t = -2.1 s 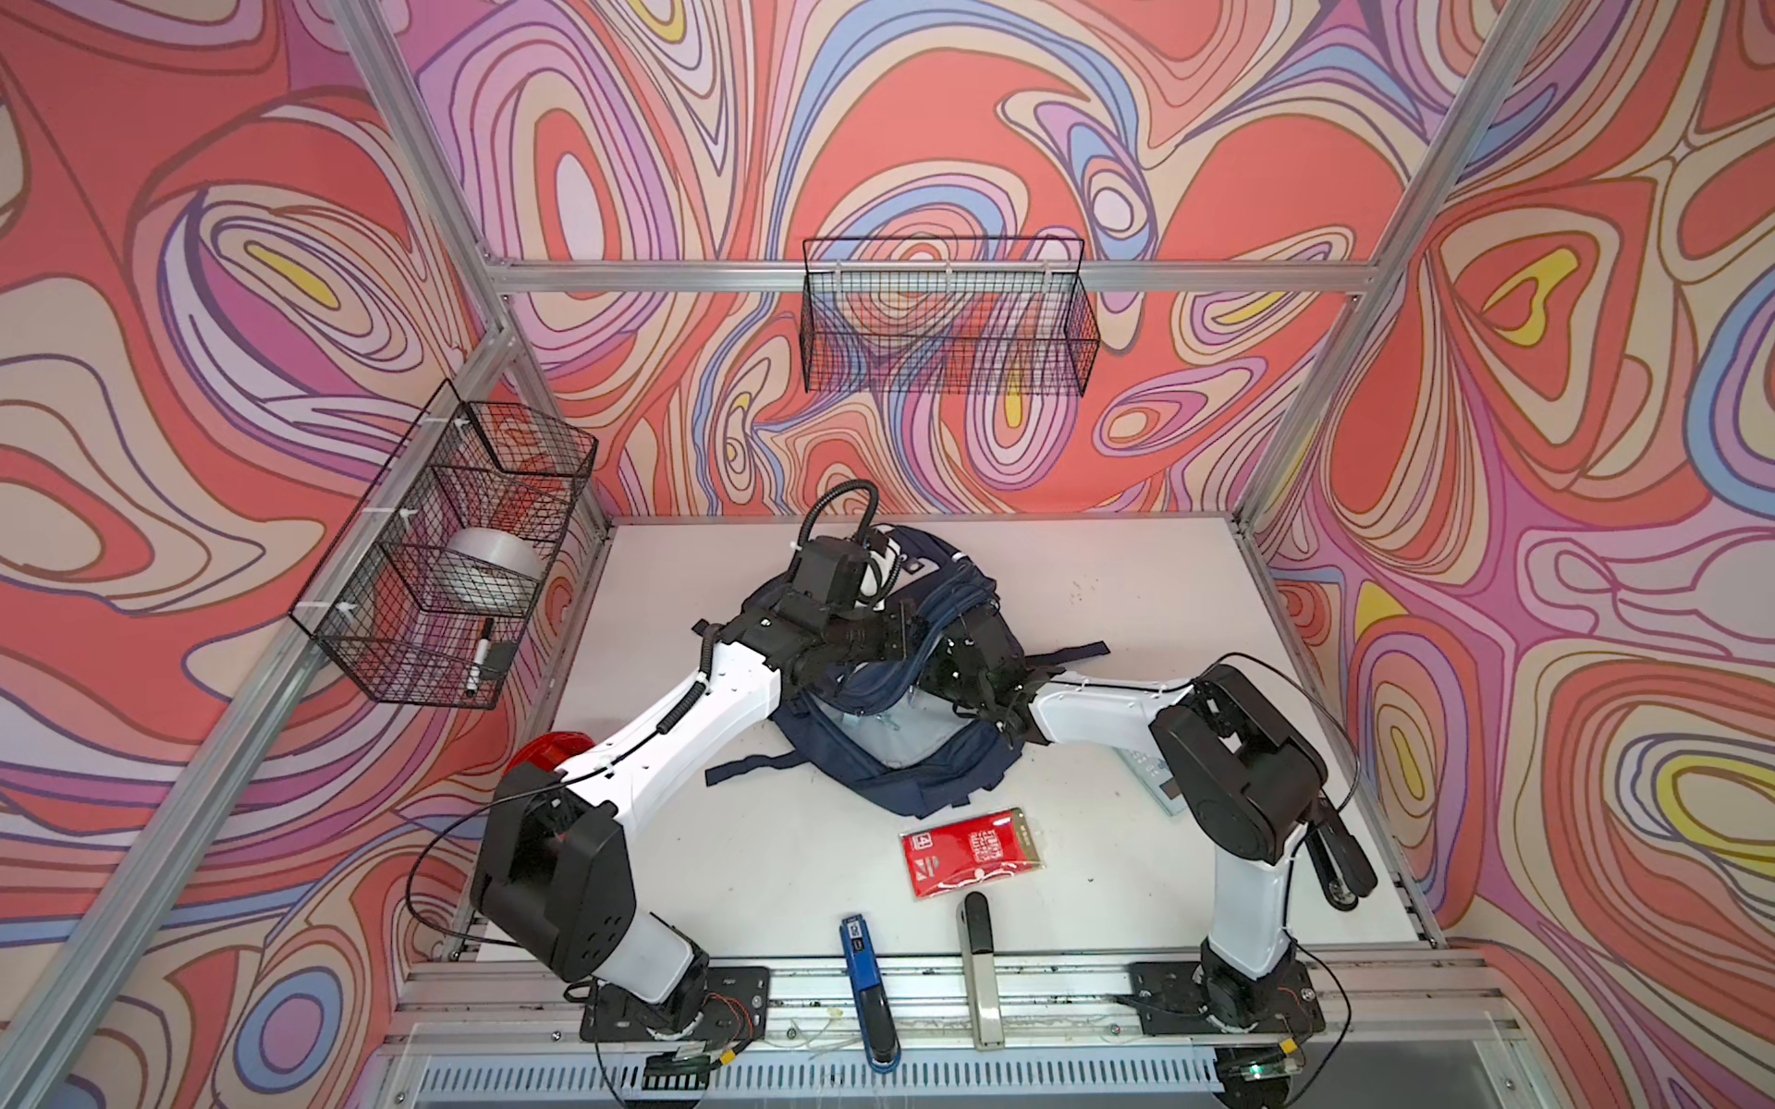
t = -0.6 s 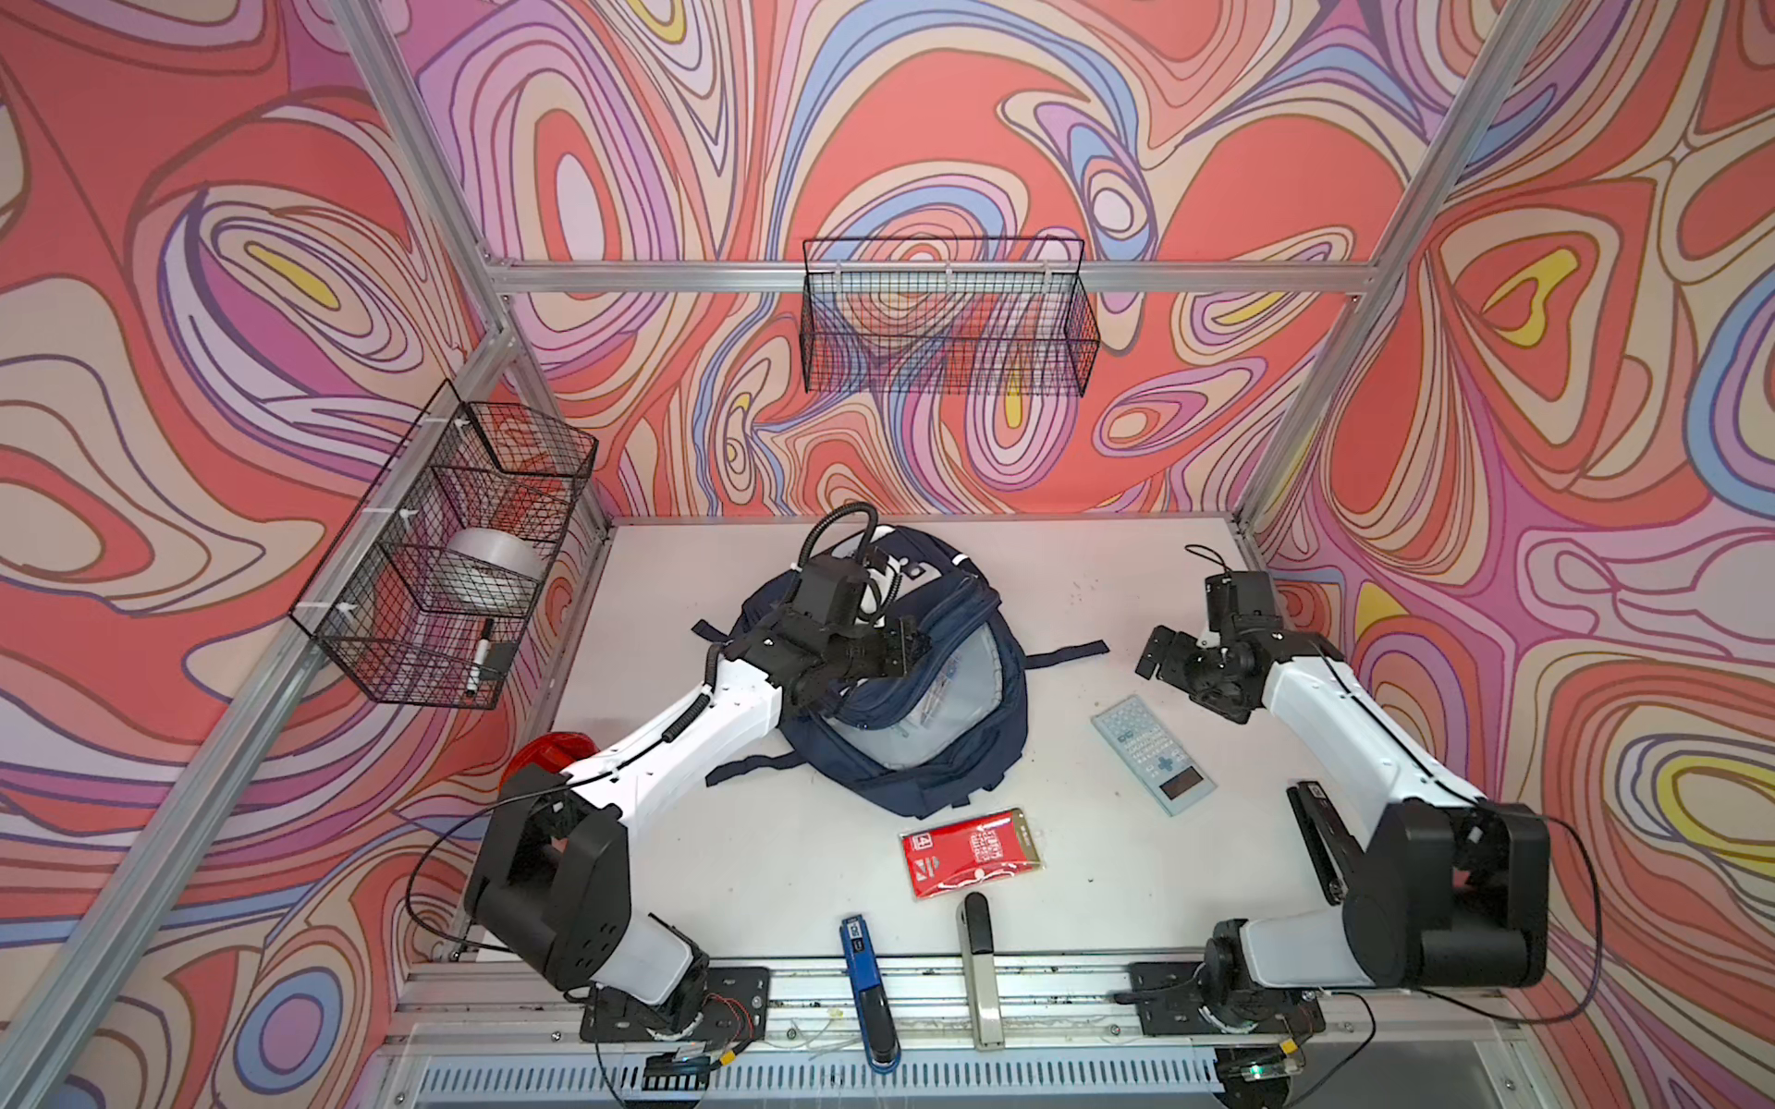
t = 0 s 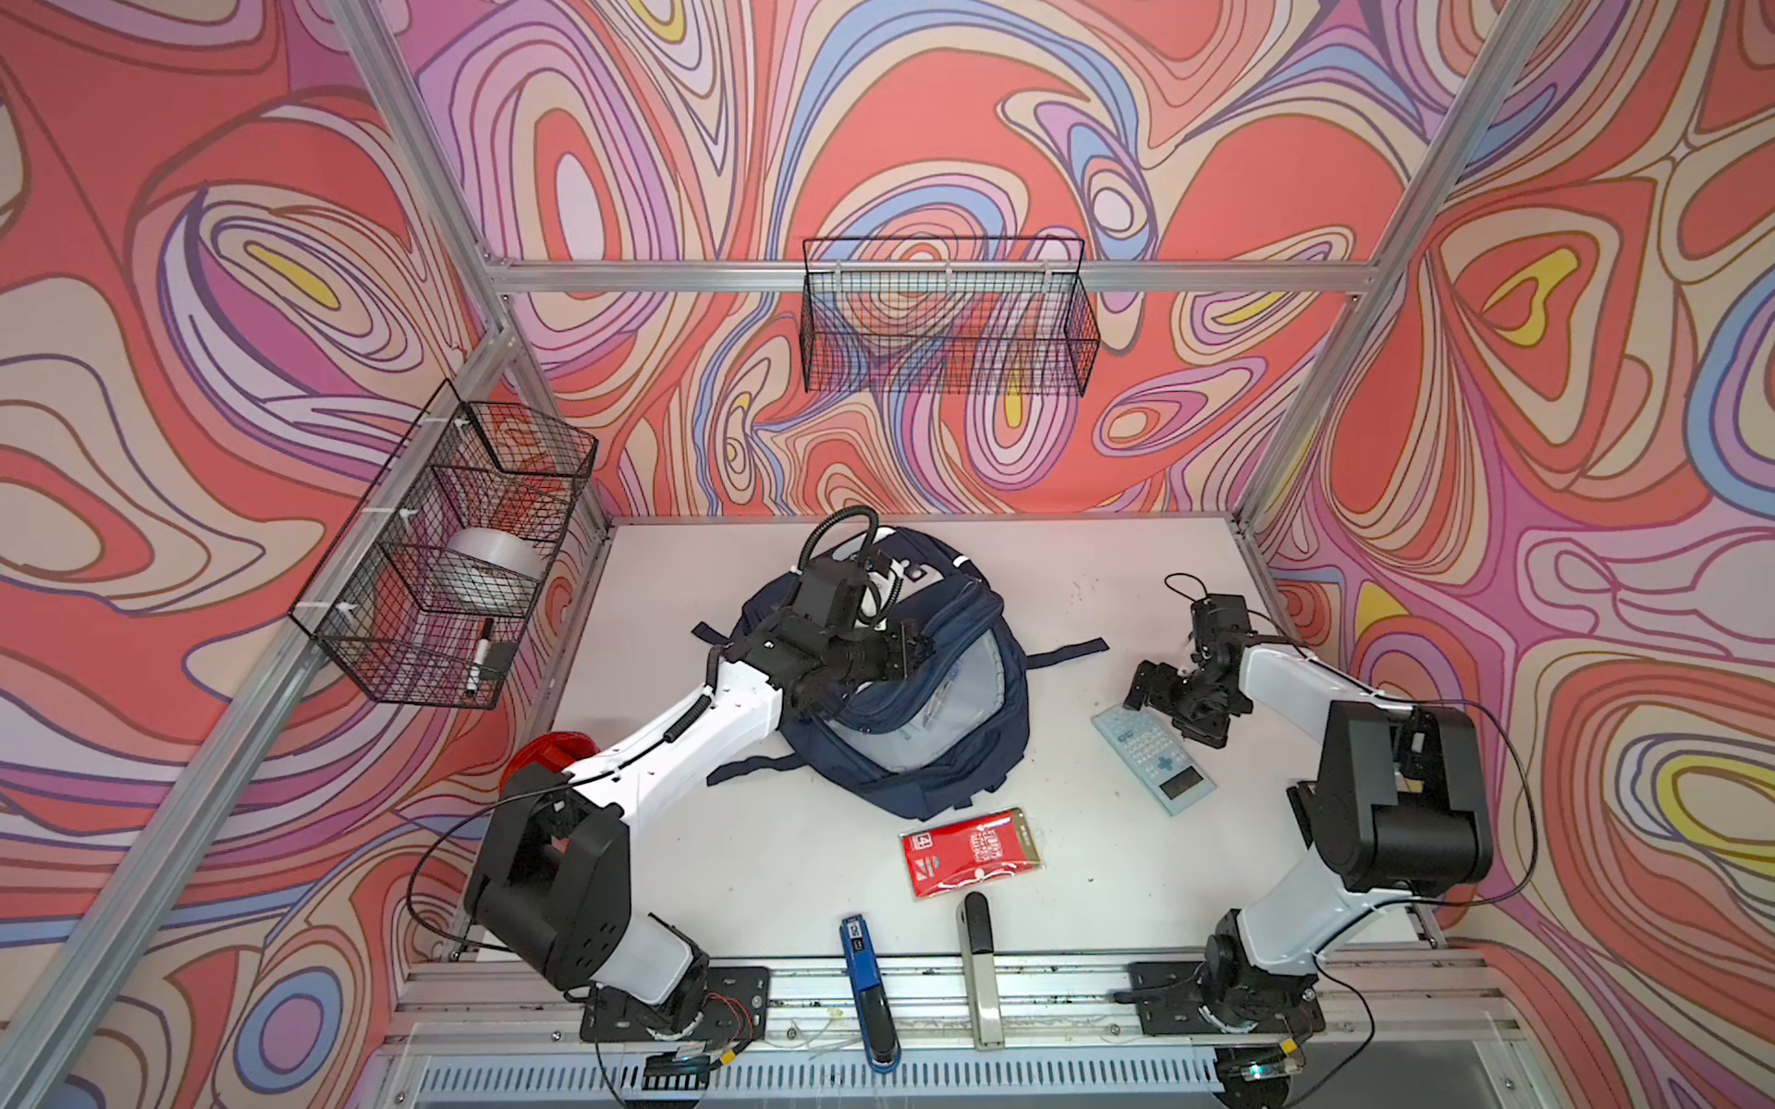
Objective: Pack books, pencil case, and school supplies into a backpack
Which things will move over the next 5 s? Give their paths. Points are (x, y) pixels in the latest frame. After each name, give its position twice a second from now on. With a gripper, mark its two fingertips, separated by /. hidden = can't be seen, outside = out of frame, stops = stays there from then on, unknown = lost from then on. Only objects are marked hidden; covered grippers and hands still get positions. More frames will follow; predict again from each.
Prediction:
light blue-grey calculator: (1154, 754) (1129, 771) (1125, 773) (1121, 769) (1118, 764) (1093, 740) (1057, 718) (1019, 699) (982, 679) stops
right gripper: (1126, 701)/(1165, 718) (1097, 745)/(1155, 760) (1091, 757)/(1154, 768) (1083, 759)/(1156, 768) (1084, 755)/(1154, 761) (1064, 735)/(1125, 739) (1031, 713)/(1085, 720) (995, 690)/(1045, 704) (960, 668)/(1004, 688) (968, 663)/(1007, 675) (1002, 665)/(1016, 652)

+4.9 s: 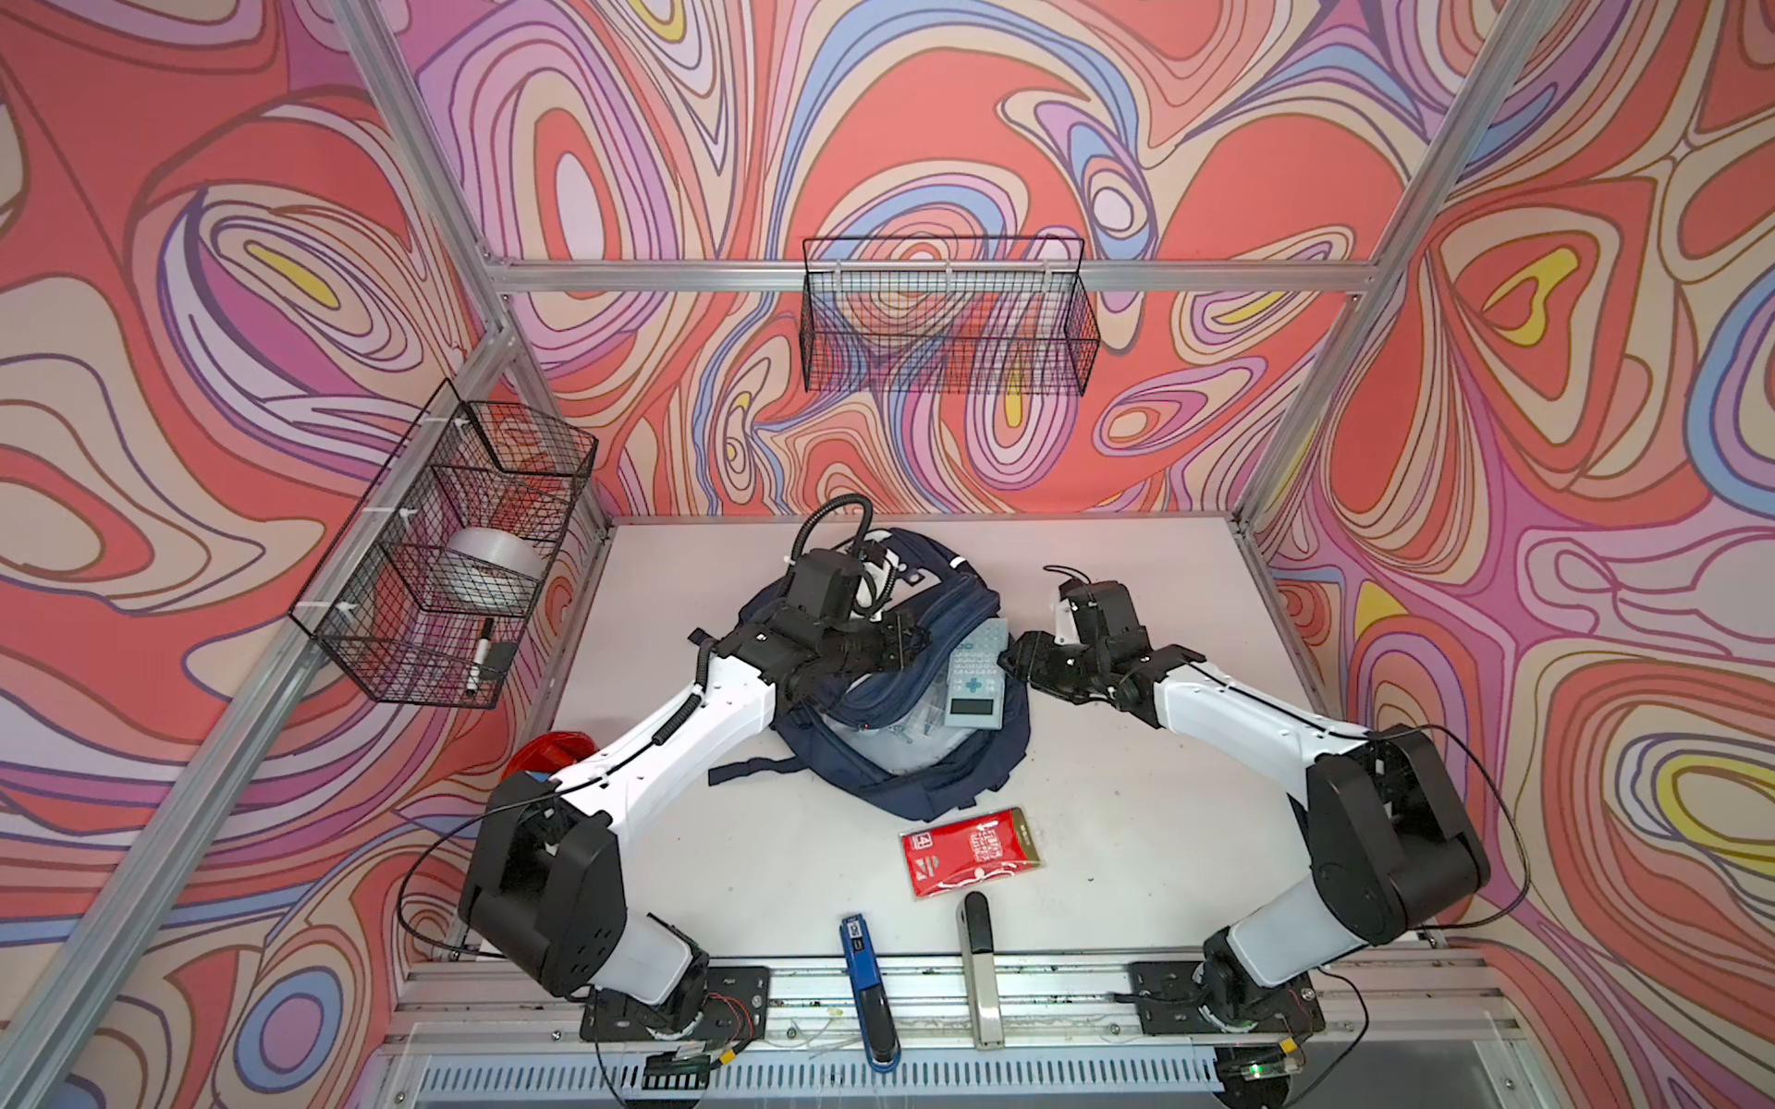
light blue-grey calculator: (976, 674) (970, 680) (956, 696) (954, 707) hidden hidden hidden hidden hidden hidden hidden
left gripper: (918, 638)/(918, 649) (918, 638)/(918, 649) (919, 638)/(919, 649) (922, 638)/(922, 650) (927, 642)/(927, 653) (932, 646)/(932, 657) (939, 674)/(935, 687) (960, 704)/(949, 726) (970, 718)/(951, 740) (932, 704)/(916, 730) (839, 670)/(831, 702)
right gripper: (1004, 663)/(1018, 649) (990, 678)/(1004, 664) (970, 696)/(986, 679) (977, 697)/(991, 680) (968, 703)/(981, 684) (960, 710)/(971, 688) (1006, 717)/(1014, 691) (1032, 721)/(1037, 693) (1025, 726)/(1031, 701) (1015, 729)/(1019, 703) (991, 735)/(994, 708)

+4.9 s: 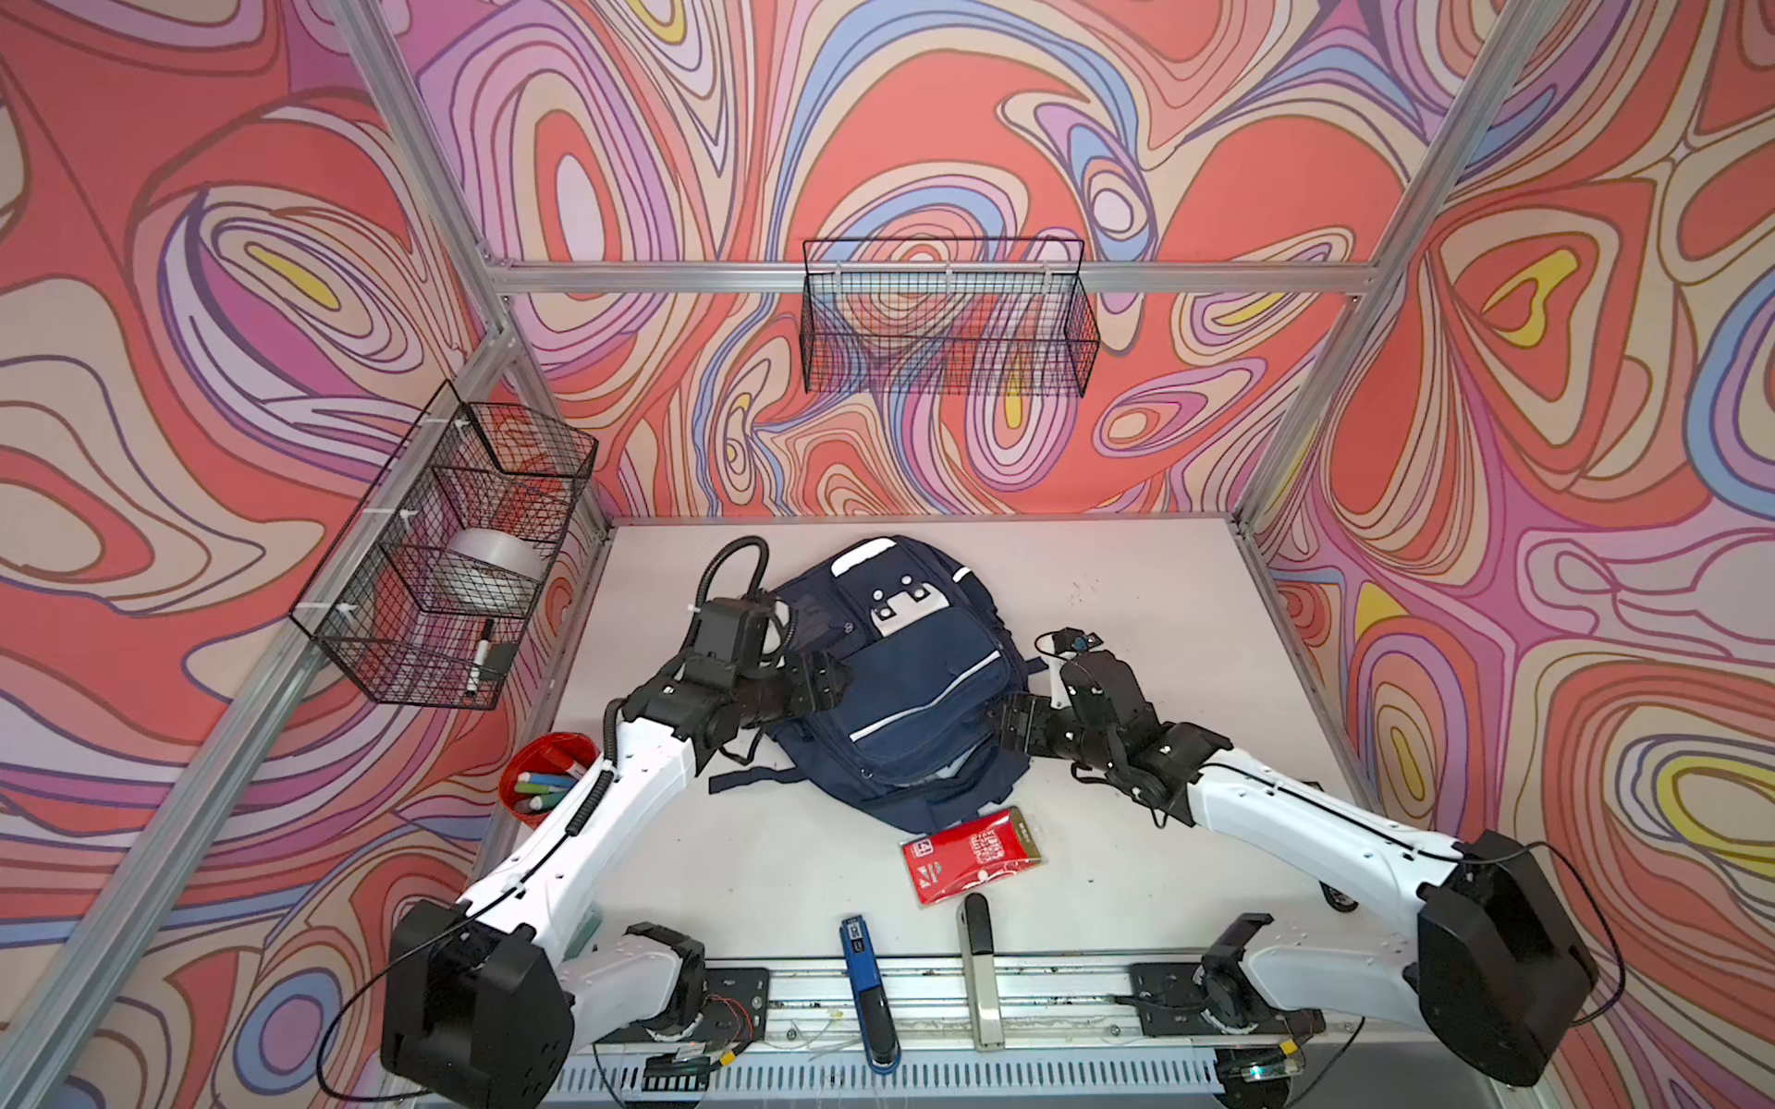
navy blue backpack: (885, 682) (885, 678) (885, 676) (882, 676) (882, 676) (901, 652) stops
left gripper: (843, 668)/(835, 701) (812, 679)/(809, 703) (798, 683)/(798, 700) (806, 680)/(806, 694) (807, 679)/(807, 693) (850, 698)/(853, 710) (852, 696)/(855, 707) (846, 692)/(849, 703) stops
right gripper: (996, 735)/(998, 707) (965, 740)/(966, 716) (942, 741)/(942, 721) (885, 764)/(887, 740) (850, 785)/(853, 760) (930, 730)/(933, 712) (903, 738)/(906, 718) (880, 751)/(882, 729) (891, 755)/(894, 735) (873, 745)/(877, 724) (858, 735)/(863, 719)

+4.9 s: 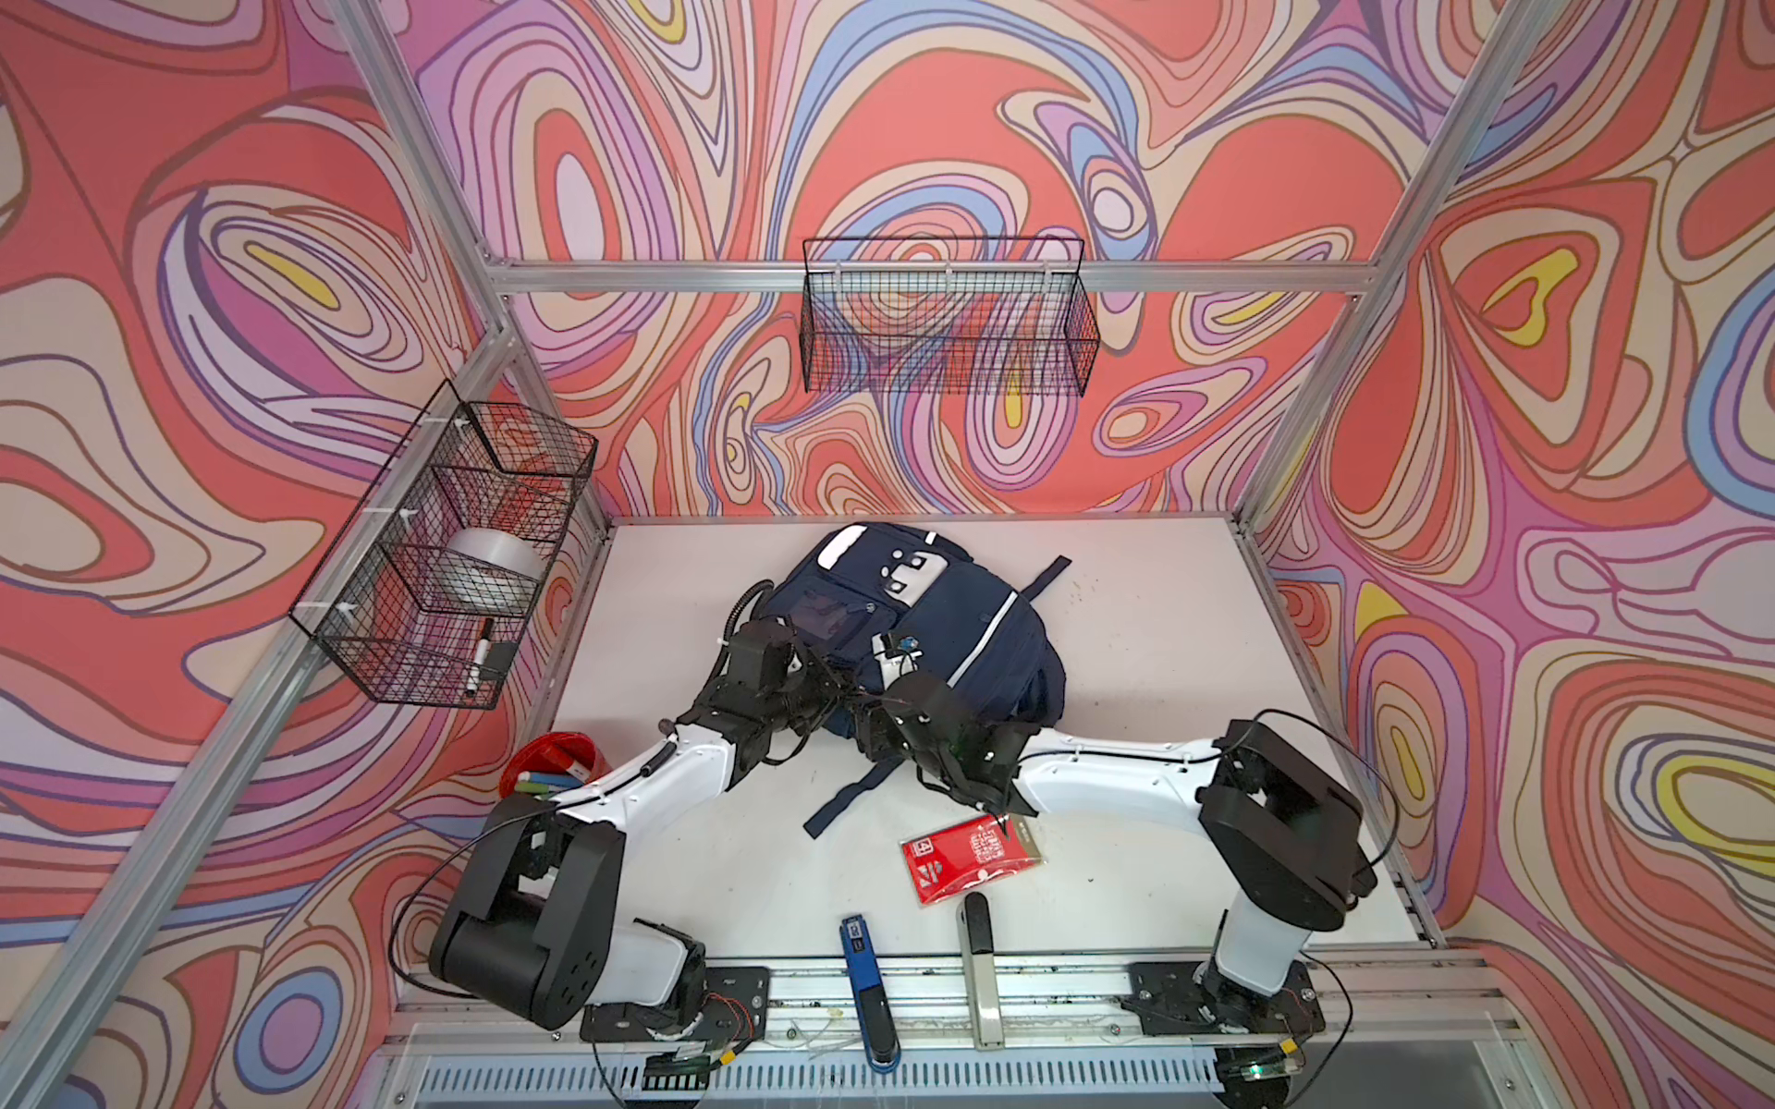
navy blue backpack: (904, 649) (904, 649) (904, 652) (904, 652) (904, 652) (904, 654) (902, 657) (899, 655) (890, 648) (863, 644) (848, 639)
right gripper: (857, 735)/(862, 718) (860, 737)/(865, 721) (890, 755)/(893, 738) (892, 754)/(896, 737) (857, 743)/(862, 727) (859, 745)/(862, 731) (889, 757)/(891, 745) (958, 755)/(961, 744) (976, 741)/(979, 730) (903, 746)/(906, 735) (856, 733)/(859, 722)

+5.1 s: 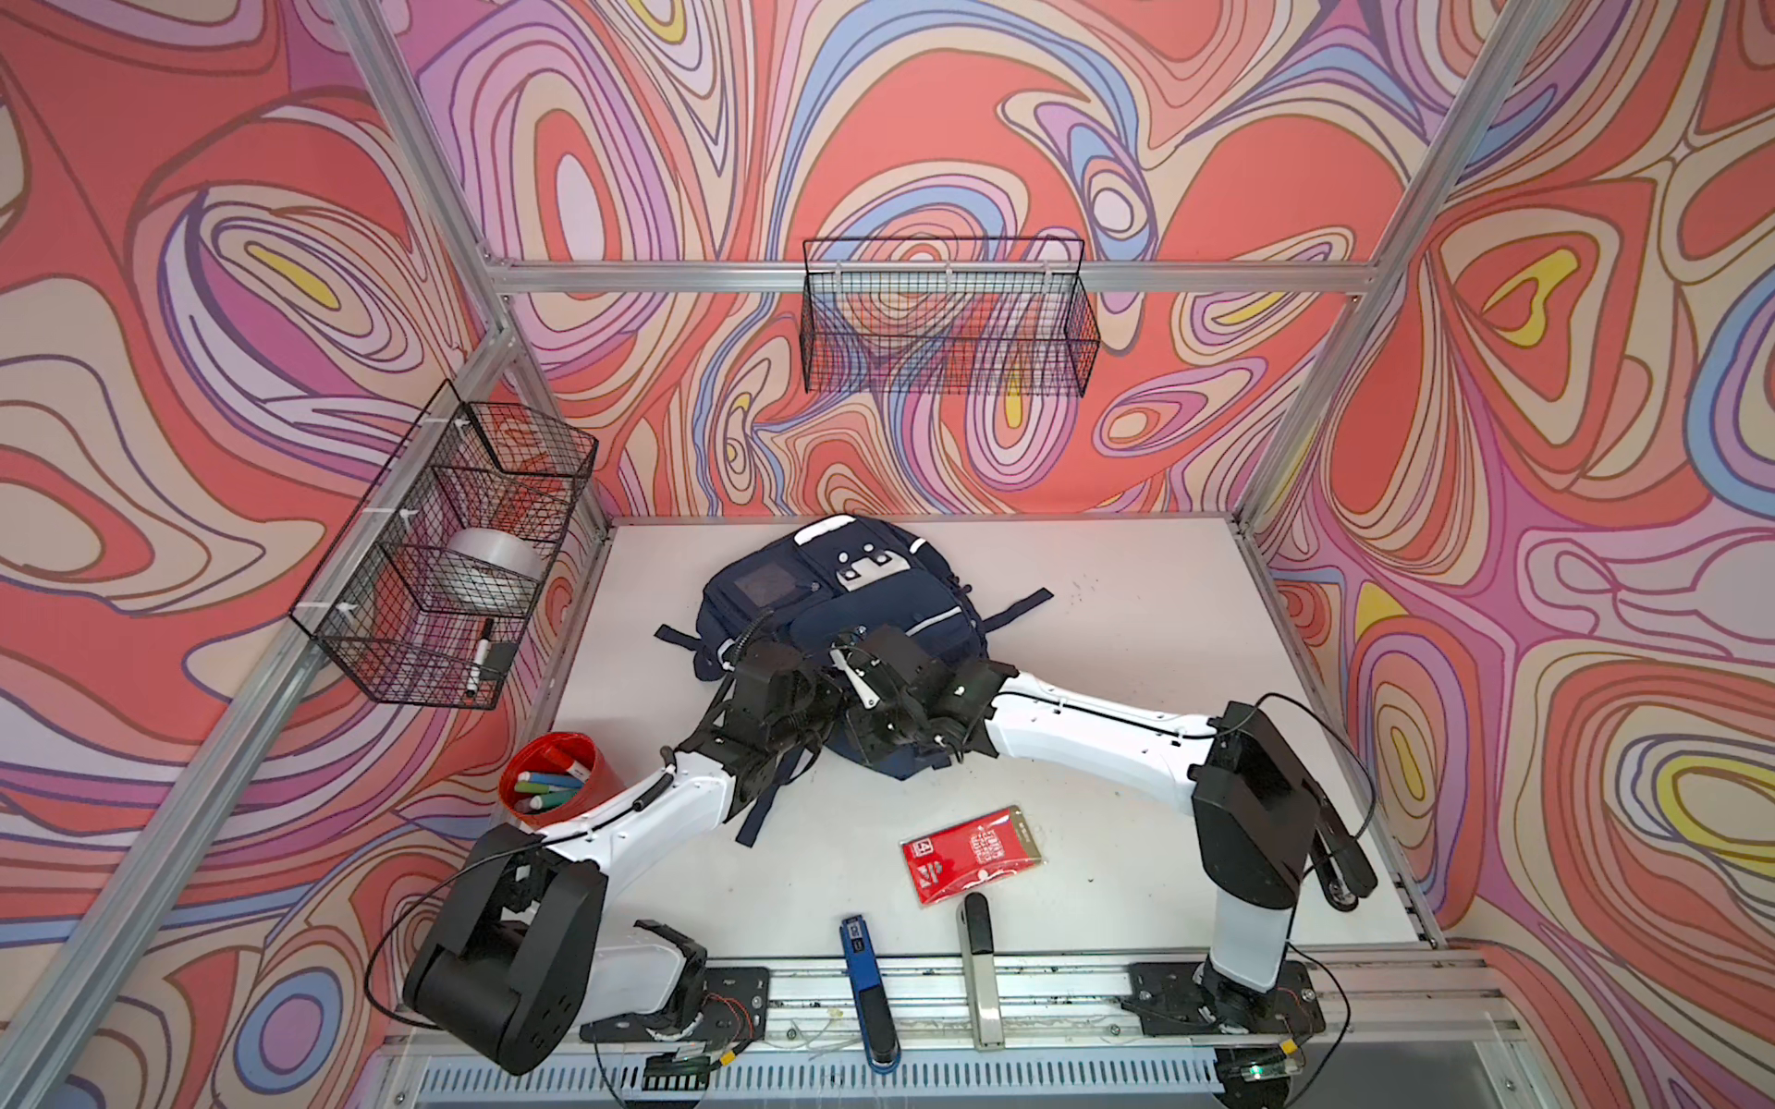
left gripper: (829, 688)/(835, 699) (836, 691)/(842, 702) (839, 694)/(844, 705) (837, 697)/(841, 708) (826, 692)/(830, 705) (830, 682)/(838, 700) (877, 702)/(887, 716) (875, 707)/(883, 718) (854, 710)/(860, 721) (836, 715)/(842, 726) (834, 715)/(839, 726)
right gripper: (849, 729)/(851, 718) (868, 740)/(871, 728) (900, 738)/(902, 727) (952, 718)/(953, 706) (987, 708)/(987, 697) (951, 735)/(951, 724) (919, 750)/(919, 739) (930, 741)/(930, 730) (951, 712)/(951, 701) (948, 675)/(948, 664) (940, 647)/(940, 636)

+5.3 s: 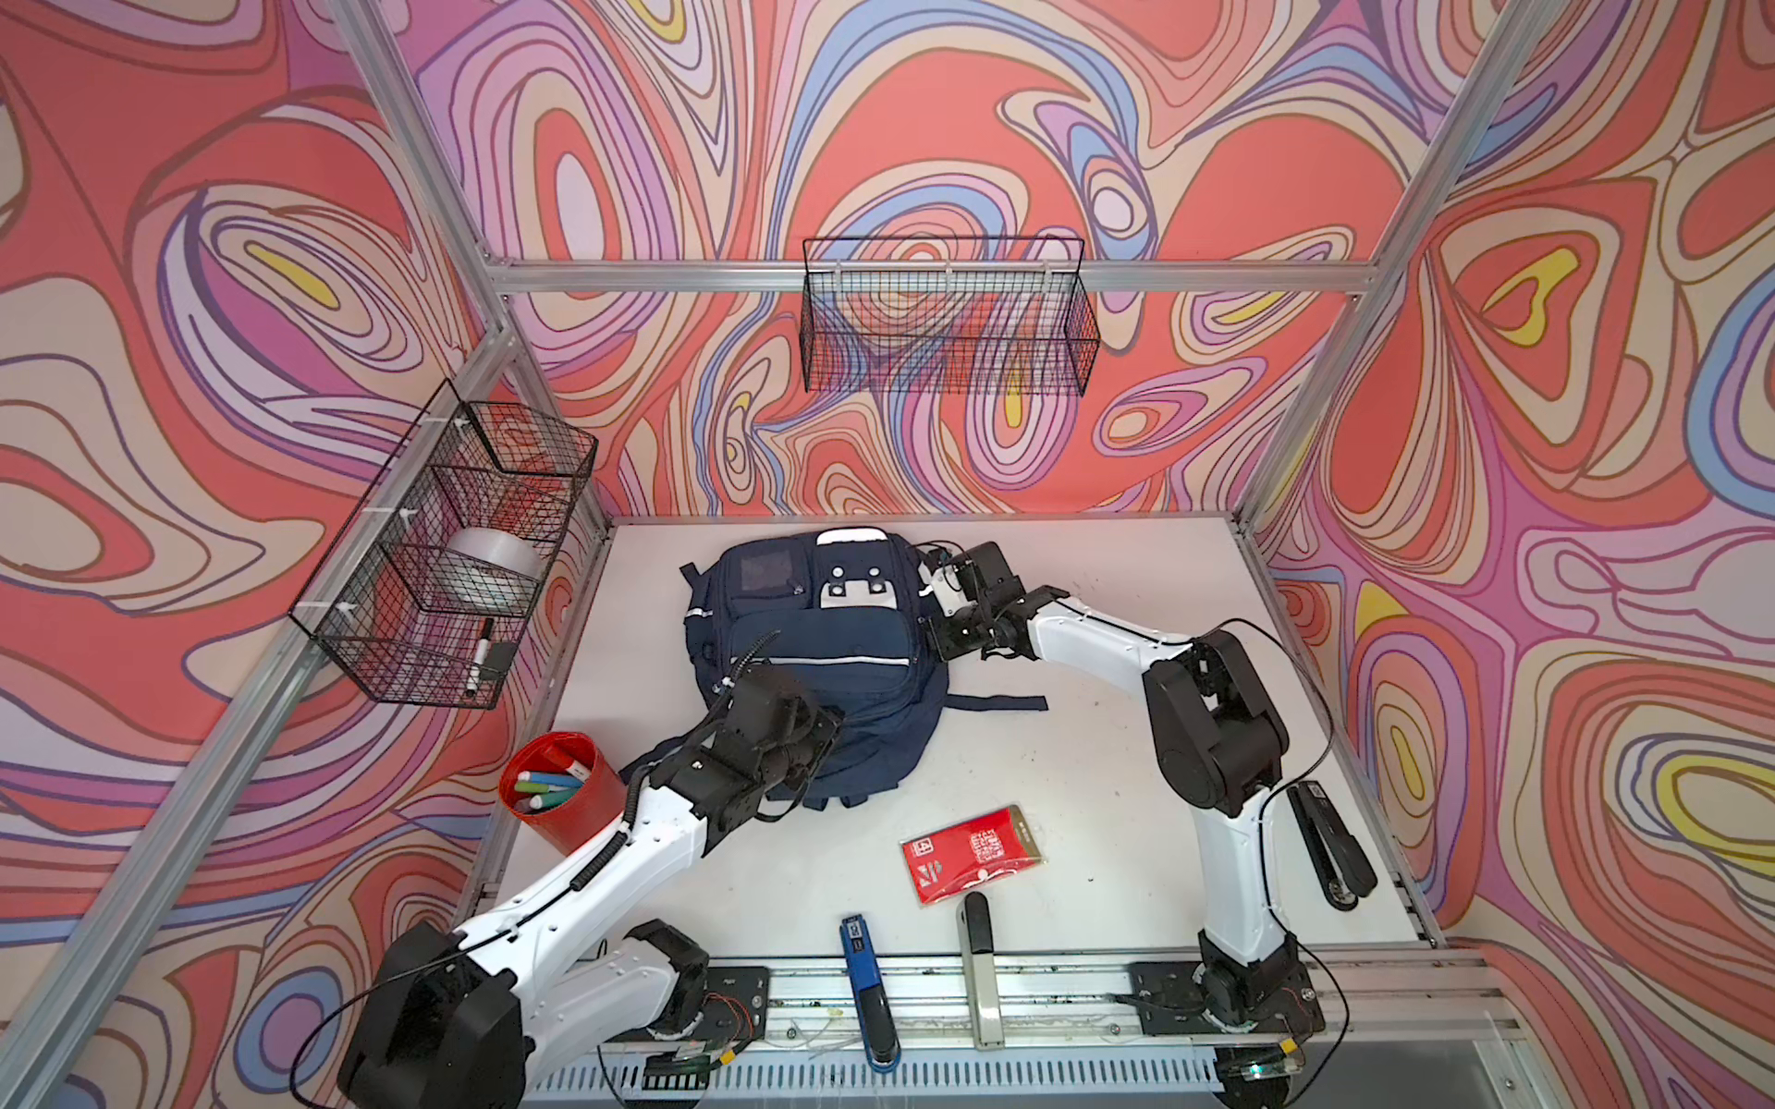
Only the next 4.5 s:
navy blue backpack: (818, 660) (846, 665) (867, 657) (878, 651) (875, 649) (871, 646) (867, 646) (856, 650) stops
left gripper: (832, 715)/(838, 726) (821, 721)/(826, 732) (814, 704)/(818, 718) (836, 694)/(841, 710) (901, 695)/(911, 711) (966, 696)/(982, 712) (975, 701)/(992, 718) (960, 706)/(975, 719) (940, 701)/(954, 713) (932, 693)/(946, 704)
right gripper: (935, 640)/(935, 629) (962, 674)/(962, 663) (973, 686)/(973, 675) (974, 685)/(974, 674) (961, 666)/(963, 655) (948, 647)/(951, 636) (946, 649)/(949, 638) (933, 654)/(936, 643) (920, 658)/(922, 647) (918, 660)/(921, 649)

